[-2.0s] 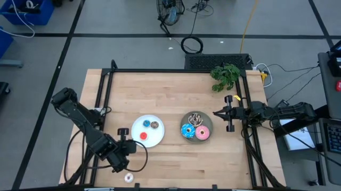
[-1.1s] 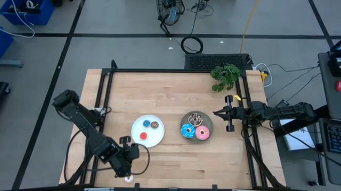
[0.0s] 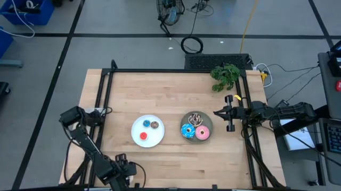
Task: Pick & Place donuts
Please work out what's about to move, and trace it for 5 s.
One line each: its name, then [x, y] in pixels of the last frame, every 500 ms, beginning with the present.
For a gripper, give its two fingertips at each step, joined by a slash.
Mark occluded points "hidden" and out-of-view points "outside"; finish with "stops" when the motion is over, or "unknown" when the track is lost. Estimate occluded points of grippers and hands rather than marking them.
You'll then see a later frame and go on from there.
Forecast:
small white donut: [129, 178] [129, 178] [129, 179] hidden hidden hidden hidden hidden [151, 138] stops
robot's left gripper: [129, 169]/[129, 180] [128, 170]/[129, 180] [128, 171]/[129, 181] [131, 177]/[131, 178] [139, 160]/[139, 161] [155, 135]/[155, 135] [155, 134]/[155, 134] [153, 132]/[152, 137] [153, 128]/[152, 135] [137, 110]/[138, 112] [131, 96]/[131, 96]

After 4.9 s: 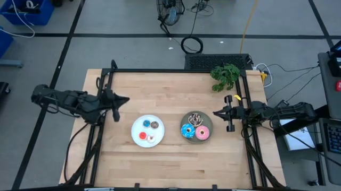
robot's left gripper: [131, 98]/[131, 98] [137, 97]/[137, 97] [126, 98]/[126, 98] [134, 106]/[134, 106] [134, 106]/[134, 106] [136, 110]/[136, 110] stops
robot's right gripper: [213, 114]/[213, 114] [214, 111]/[214, 111] [217, 110]/[217, 110] [216, 109]/[216, 109] [216, 107]/[216, 107] [216, 108]/[216, 108] stops

